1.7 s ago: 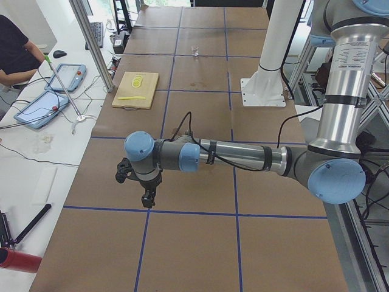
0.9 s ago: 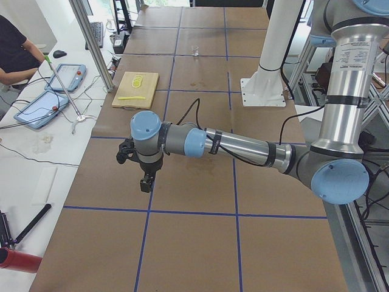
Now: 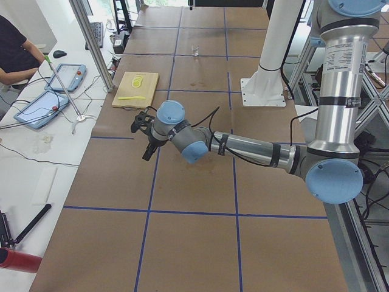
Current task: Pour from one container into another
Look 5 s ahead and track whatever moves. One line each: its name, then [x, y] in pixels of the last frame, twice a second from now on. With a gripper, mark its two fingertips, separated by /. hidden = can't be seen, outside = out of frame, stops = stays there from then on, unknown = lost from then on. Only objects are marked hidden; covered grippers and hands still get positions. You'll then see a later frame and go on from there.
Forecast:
robot's left gripper: [146, 158]/[156, 142] [155, 133]/[161, 118] [172, 133]/[175, 119] [186, 137]/[188, 123] [191, 139]/[194, 125] [194, 144]/[196, 131] [194, 145]/[196, 132] [194, 146]/[195, 134] [190, 148]/[191, 135] [187, 149]/[188, 137] [186, 146]/[187, 137]

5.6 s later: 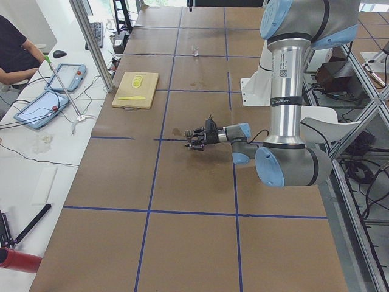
steel jigger: [189, 140] [188, 139] [187, 137] [186, 127] [186, 111] [186, 106] stops
robot's left gripper: [185, 146]/[186, 138] [185, 143]/[185, 140] [183, 141]/[184, 138] [182, 128]/[183, 126] [182, 111]/[183, 109] [182, 109]/[183, 107] stops
robot's right gripper: [190, 12]/[188, 8] [190, 12]/[188, 8] [190, 12]/[188, 8] [188, 15]/[185, 11] [184, 21]/[181, 18] [191, 30]/[189, 26] [198, 40]/[196, 34] [201, 45]/[200, 38] [199, 53]/[199, 46] [197, 53]/[197, 46] [194, 55]/[194, 48]

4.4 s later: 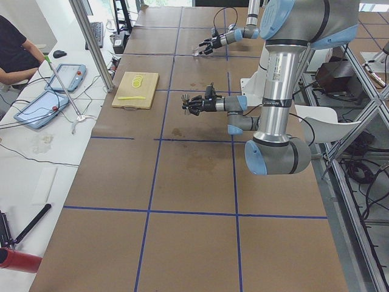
steel jigger: [186, 105] [186, 105] [186, 105] [187, 99] [188, 91] [189, 81] [189, 73] [189, 73] [190, 72] [190, 69] [190, 68]
small clear glass cup: [195, 51] [195, 51] [195, 51] [193, 48] [190, 44] [189, 41] [189, 40] [189, 41] [190, 42] stops
robot's left gripper: [182, 108]/[183, 105] [182, 108]/[183, 105] [182, 108]/[183, 105] [182, 107]/[183, 104] [184, 95]/[185, 93] [185, 84]/[187, 82] [185, 76]/[187, 74] [185, 77]/[187, 76] [185, 75]/[187, 74] [186, 71]/[188, 70] [186, 69]/[188, 68]
robot's right gripper: [198, 53]/[198, 46] [194, 55]/[195, 48] [193, 55]/[193, 49] [192, 53]/[192, 49] [188, 46]/[187, 42] [186, 44]/[185, 40] [186, 42]/[184, 38] [188, 43]/[186, 38] [187, 44]/[185, 39] [187, 46]/[185, 40] [188, 48]/[185, 41]

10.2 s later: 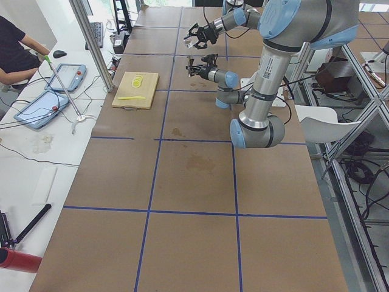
steel jigger: [190, 66] [191, 66] [191, 67] [190, 67] [190, 80] [189, 104] [188, 128] [187, 137] [188, 137] [191, 135] [193, 133]
robot's left gripper: [186, 68]/[188, 67] [187, 68]/[189, 67] [188, 69]/[190, 68] [187, 68]/[189, 66] [186, 77]/[188, 76] [186, 104]/[189, 103] [183, 132]/[185, 130] [183, 140]/[184, 137] [183, 141]/[184, 138] [187, 136]/[188, 134] [190, 135]/[191, 132]

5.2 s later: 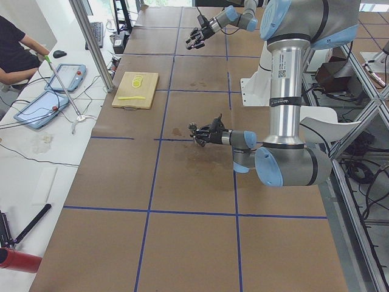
robot's left gripper: [190, 135]/[192, 133] [191, 138]/[192, 135] [192, 138]/[193, 136] [192, 139]/[194, 136] [192, 139]/[194, 136] [191, 141]/[195, 132] [192, 141]/[198, 129] [194, 142]/[202, 131] [200, 145]/[209, 134] [205, 158]/[214, 146] [187, 183]/[198, 170]

